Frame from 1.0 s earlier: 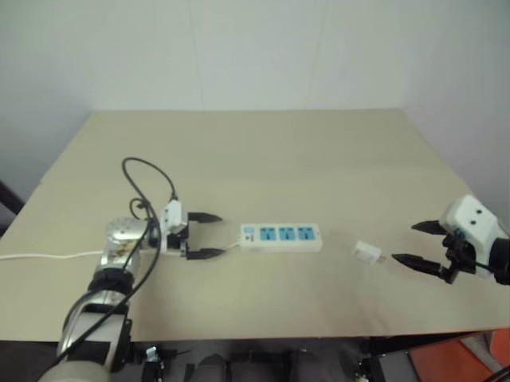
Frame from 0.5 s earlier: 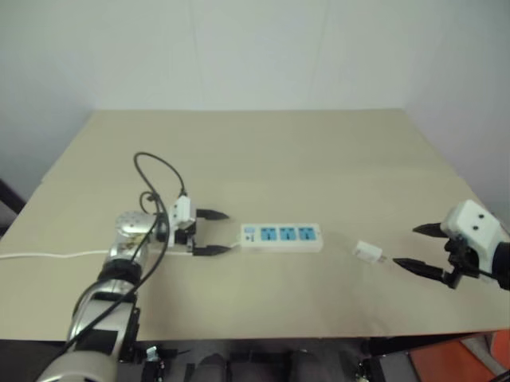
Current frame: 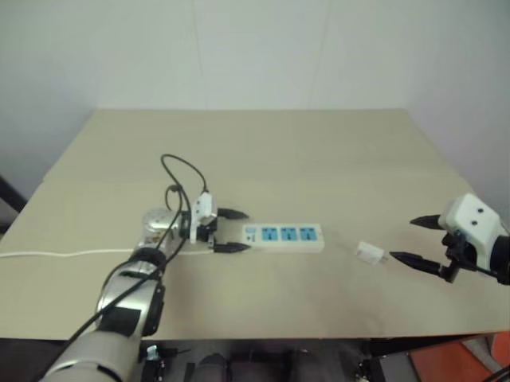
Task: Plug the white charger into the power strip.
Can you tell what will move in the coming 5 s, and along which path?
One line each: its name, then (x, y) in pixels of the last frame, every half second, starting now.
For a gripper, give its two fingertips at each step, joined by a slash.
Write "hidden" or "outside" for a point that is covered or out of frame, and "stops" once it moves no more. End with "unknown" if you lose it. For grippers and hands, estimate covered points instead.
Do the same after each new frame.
white power strip with blue sockets: (282, 237) (284, 238) (284, 240) (284, 240) (285, 244) (286, 254) (286, 255) stops
white charger: (370, 253) (370, 253) (370, 253) (370, 253) (370, 253) (370, 253) (373, 254) (365, 236) (325, 215) (272, 220) (266, 231)
left gripper: (249, 216)/(252, 247) (256, 224)/(261, 253) (257, 227)/(261, 256) (256, 228)/(261, 256) (256, 231)/(261, 258) (258, 236)/(261, 265) (258, 237)/(261, 267) stops
right gripper: (409, 222)/(389, 253) (410, 220)/(388, 250) (406, 220)/(385, 251) (395, 221)/(377, 251) (378, 219)/(362, 248) (366, 231)/(354, 257) (363, 238)/(353, 256) (352, 226)/(345, 237) (316, 204)/(309, 213) (266, 205)/(261, 216) (260, 217)/(256, 228)

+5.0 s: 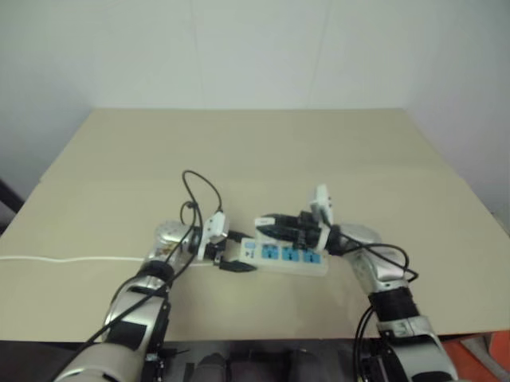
white charger: (266, 231) (264, 235) (268, 236) (271, 239) (274, 240) (270, 241) stops
left gripper: (255, 240)/(257, 268) (255, 240)/(257, 268) (255, 240)/(258, 269) (256, 240)/(258, 269) (256, 240)/(258, 270) (253, 240)/(256, 268) (253, 240)/(256, 269) (241, 232)/(239, 263) (213, 228)/(209, 263) (207, 233)/(203, 267) (207, 232)/(204, 267)
right gripper: (260, 217)/(256, 228) (258, 221)/(254, 233) (262, 223)/(258, 235) (266, 226)/(263, 238) (269, 228)/(266, 240) (265, 228)/(262, 241) (268, 223)/(261, 255) (288, 230)/(283, 263) (343, 227)/(339, 262) (364, 237)/(359, 273) (368, 238)/(362, 274)

